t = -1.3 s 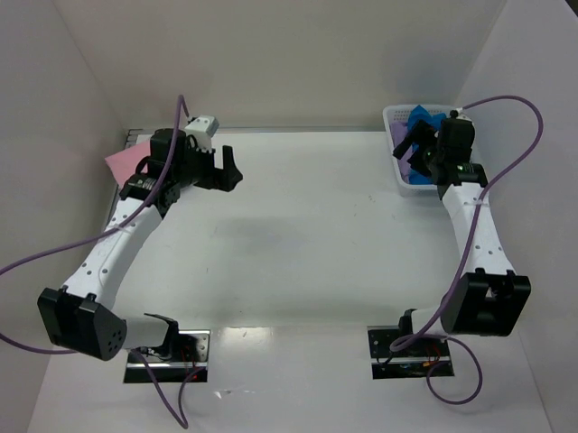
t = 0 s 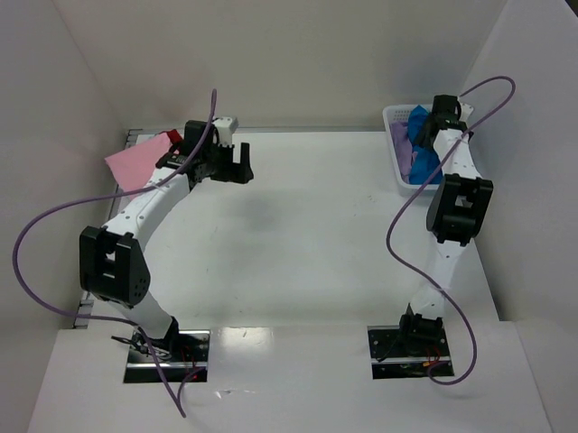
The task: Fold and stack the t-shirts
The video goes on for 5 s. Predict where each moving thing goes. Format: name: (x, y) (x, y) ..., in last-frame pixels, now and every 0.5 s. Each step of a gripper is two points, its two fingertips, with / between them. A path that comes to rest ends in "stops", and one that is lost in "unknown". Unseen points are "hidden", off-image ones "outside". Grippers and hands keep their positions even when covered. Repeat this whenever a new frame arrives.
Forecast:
blue t-shirt: (425, 146) (428, 147) (425, 143) (383, 122) (328, 144) (288, 180) (302, 192) (294, 185) (286, 164) (294, 137) (312, 129)
robot's left gripper: (227, 172)/(253, 176) (229, 168)/(255, 171) (232, 164)/(257, 169) (236, 168)/(259, 175) (247, 171)/(266, 179) (259, 159)/(271, 169) (295, 176)/(300, 195) (300, 179)/(300, 179) (261, 141)/(261, 141) (230, 94)/(230, 94) (234, 80)/(234, 80)
robot's right gripper: (426, 148)/(450, 160) (435, 163)/(435, 163) (439, 120)/(439, 120) (407, 92)/(407, 92) (320, 86)/(320, 86) (307, 136)/(307, 136) (301, 152)/(301, 152) (315, 149)/(315, 149) (332, 139)/(332, 139) (353, 99)/(353, 99) (368, 68)/(368, 68)

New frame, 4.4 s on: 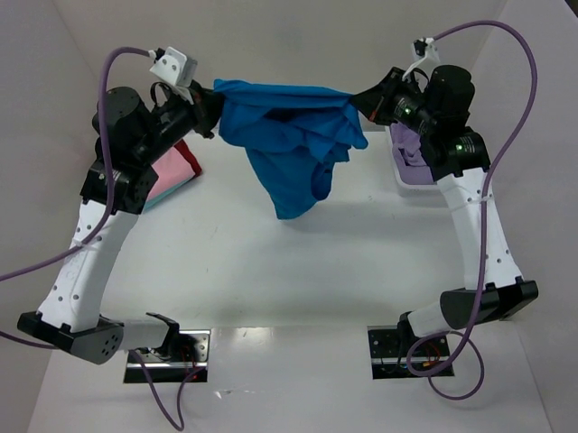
blue t-shirt: (290, 139) (308, 131) (285, 154) (229, 191) (266, 170) (280, 167) (273, 170) (281, 165) (276, 167) (285, 162) (289, 151)
robot's left gripper: (230, 93)/(230, 93) (237, 80)/(237, 80) (253, 132)/(253, 132) (255, 131)/(255, 131) (266, 116)/(266, 116) (270, 115)/(270, 115) (270, 112)/(270, 112) (273, 106)/(273, 106) (272, 106)/(272, 106) (265, 105)/(265, 105) (229, 92)/(229, 92)
robot's right gripper: (353, 98)/(353, 98) (368, 67)/(368, 67) (364, 69)/(367, 69) (343, 103)/(351, 103) (280, 183)/(299, 176) (290, 162)/(315, 155) (281, 209)/(301, 199) (282, 215)/(305, 207) (287, 203)/(312, 195) (293, 197)/(293, 197) (354, 115)/(354, 115)

